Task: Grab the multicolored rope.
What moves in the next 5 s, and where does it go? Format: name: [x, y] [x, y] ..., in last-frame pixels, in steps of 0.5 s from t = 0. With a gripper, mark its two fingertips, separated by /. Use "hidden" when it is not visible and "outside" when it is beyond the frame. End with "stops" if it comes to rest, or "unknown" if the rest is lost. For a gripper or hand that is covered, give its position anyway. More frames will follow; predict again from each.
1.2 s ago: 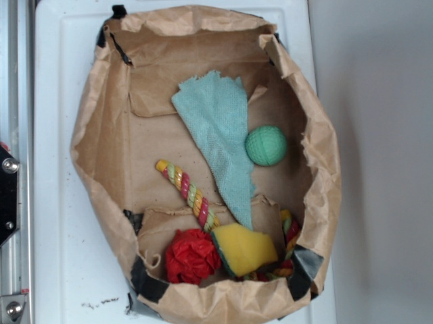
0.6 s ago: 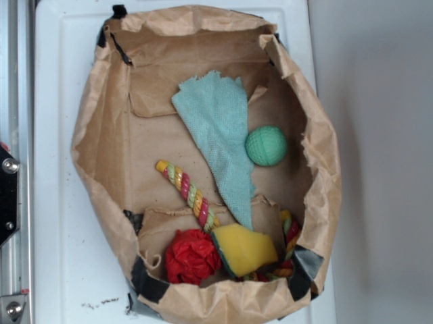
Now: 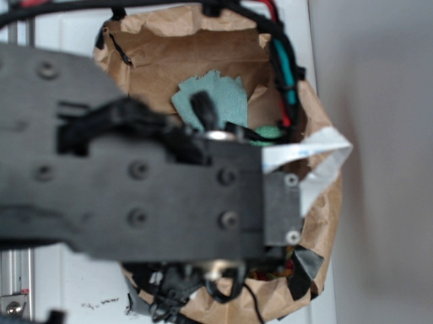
robot's right gripper: [227, 160]/[213, 245] [268, 176]/[230, 244] [269, 177]/[231, 245] [270, 125]/[239, 186] [237, 126]/[199, 176] [221, 162]/[176, 205] [205, 182]/[156, 224] [224, 181]/[177, 226] [226, 190]/[179, 235] [230, 202]/[188, 246] [230, 203]/[188, 247]

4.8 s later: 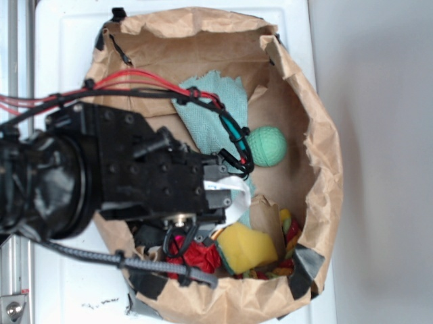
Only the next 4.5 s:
multicolored rope: [231, 231] [234, 233] [234, 233] [234, 233] [235, 233] [235, 233] [236, 218] [238, 180] [231, 109] [211, 142]
yellow and green sponge: [245, 248] [249, 256] [252, 255] [253, 254] [255, 253] [256, 252] [258, 239] [264, 205] [264, 148] [261, 171]
red crumpled paper: [193, 257] [199, 259] [204, 259] [207, 259] [210, 260] [212, 260] [198, 261] [165, 265] [206, 248] [200, 259]
green ball: [266, 146] [267, 144] [268, 143] [269, 142] [269, 141] [269, 140] [269, 138] [269, 133] hidden hidden
robot's right gripper: [229, 203]/[187, 247] [245, 190]/[208, 237] [253, 179]/[218, 227] [253, 190]/[217, 235] [247, 204]/[218, 238] [242, 208]/[225, 230] [242, 199]/[227, 221] [247, 139]/[241, 170] [256, 62]/[262, 102] [239, 83]/[245, 125]

